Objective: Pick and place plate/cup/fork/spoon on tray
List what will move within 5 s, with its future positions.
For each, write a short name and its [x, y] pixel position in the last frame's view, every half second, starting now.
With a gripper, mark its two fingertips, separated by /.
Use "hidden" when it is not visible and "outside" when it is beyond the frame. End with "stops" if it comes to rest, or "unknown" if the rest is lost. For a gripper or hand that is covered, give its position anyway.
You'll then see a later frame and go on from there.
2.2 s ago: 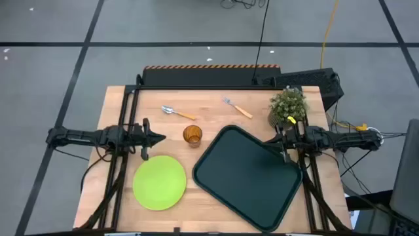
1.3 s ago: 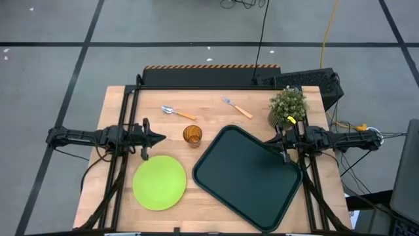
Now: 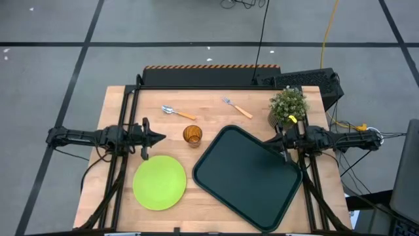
robot's left gripper: [166, 136]/[166, 137] [149, 122]/[149, 122] [145, 120]/[145, 120] [144, 116]/[144, 117] [174, 108]/[176, 113] [185, 108]/[187, 114] [168, 131]/[169, 137] [160, 135]/[161, 140] [152, 150]/[153, 155] [158, 157]/[158, 161] [156, 157]/[157, 161]
robot's right gripper: [262, 145]/[262, 145] [268, 139]/[268, 139] [269, 137]/[269, 137] [275, 135]/[274, 133] [274, 135]/[273, 126] [250, 138]/[250, 127] [246, 140]/[246, 130] stops

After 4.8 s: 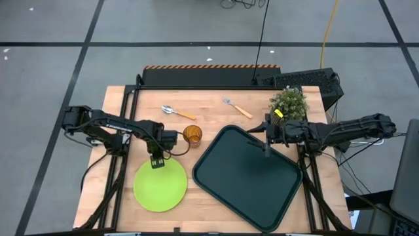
lime green plate: [160, 184] [163, 180] [162, 184] [162, 184] [162, 186] [162, 187] [162, 188] [162, 191] [163, 192] [164, 194] [165, 202]
robot's left gripper: [158, 156]/[158, 160] [156, 157]/[157, 161] [156, 160]/[156, 161] [152, 161]/[152, 161] [153, 161]/[153, 162] [160, 155]/[162, 159] [157, 155]/[161, 160] [155, 162]/[159, 167] [157, 165]/[160, 170] [158, 169]/[158, 170] [156, 176]/[156, 177]

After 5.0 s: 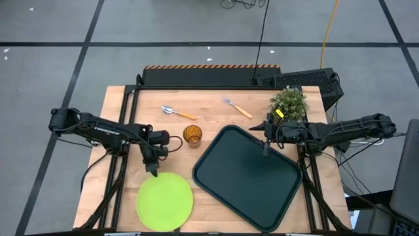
lime green plate: [165, 202] [177, 197] [194, 185] [210, 186] [221, 180] [238, 180] [248, 182] [248, 179] [245, 177] stops
robot's left gripper: [156, 176]/[156, 177] [164, 171]/[164, 171] [175, 165]/[175, 165] [188, 171]/[188, 171] [194, 177]/[194, 177] [208, 183]/[208, 183] [221, 187]/[221, 187] [220, 183]/[220, 183] [220, 181]/[221, 181] [219, 182]/[223, 180] [219, 178]/[226, 176]
robot's right gripper: [248, 139]/[249, 129] [248, 139]/[249, 129] [248, 139]/[249, 129] [248, 138]/[249, 129] [248, 139]/[249, 130] [248, 143]/[248, 133] [251, 140]/[251, 130] [257, 137]/[258, 126] [258, 138]/[258, 128] stops

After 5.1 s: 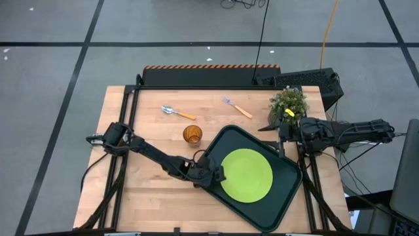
robot's left gripper: [219, 181]/[226, 179] [215, 193]/[222, 195] [214, 181]/[218, 189] [193, 143]/[200, 153] [189, 126]/[196, 135] [188, 120]/[191, 124] [189, 121]/[192, 125] [201, 111]/[203, 116] [186, 110]/[188, 115] [173, 118]/[176, 122] [173, 124]/[176, 128]
robot's right gripper: [258, 141]/[258, 131] [258, 141]/[258, 131] [256, 141]/[256, 131] [243, 138]/[244, 128] [233, 139]/[234, 129] [235, 138]/[236, 129] [240, 139]/[241, 129] [230, 143]/[228, 133] [216, 146]/[212, 136] [205, 144]/[202, 135] [204, 142]/[201, 133]

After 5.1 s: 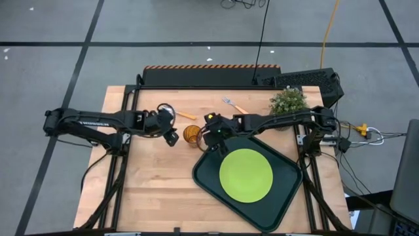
amber cup: [192, 136] [192, 136] [192, 136] [194, 136] [198, 136] [201, 136] [204, 135] [205, 133] [206, 131] hidden hidden
robot's left gripper: [173, 126]/[176, 130] [175, 131]/[178, 135] [178, 132]/[181, 136] [181, 131]/[184, 135] [185, 131]/[188, 134] [188, 133]/[191, 136] [190, 132]/[192, 136] [190, 132]/[192, 136] [190, 132]/[193, 136] [188, 132]/[191, 136] [192, 129]/[194, 133]
robot's right gripper: [204, 142]/[202, 133] [205, 142]/[202, 133] [205, 142]/[202, 133] [205, 142]/[202, 133] [205, 142]/[203, 133] [207, 142]/[204, 133] [210, 143]/[207, 135] [209, 145]/[207, 139] [209, 142]/[207, 138] [209, 132]/[209, 132] [236, 128]/[236, 128]

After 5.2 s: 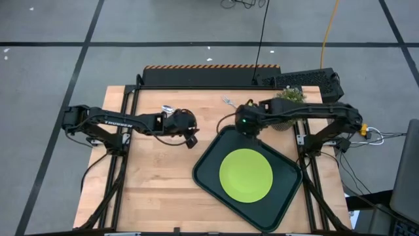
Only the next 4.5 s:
amber cup: hidden hidden hidden [284, 172] [281, 180] [281, 183] [281, 183] [281, 183] [283, 182] [286, 177]
robot's left gripper: [197, 125]/[199, 129] [204, 112]/[207, 116] [203, 101]/[206, 105] [203, 98]/[206, 102] stops
robot's right gripper: [243, 131]/[243, 131] [261, 142]/[261, 142] [276, 158]/[276, 158] [281, 168]/[281, 168] [282, 172]/[282, 172] [283, 173]/[283, 173] [280, 175]/[281, 174] [280, 174]/[283, 172] [281, 174]/[285, 170] [284, 170]/[288, 167]

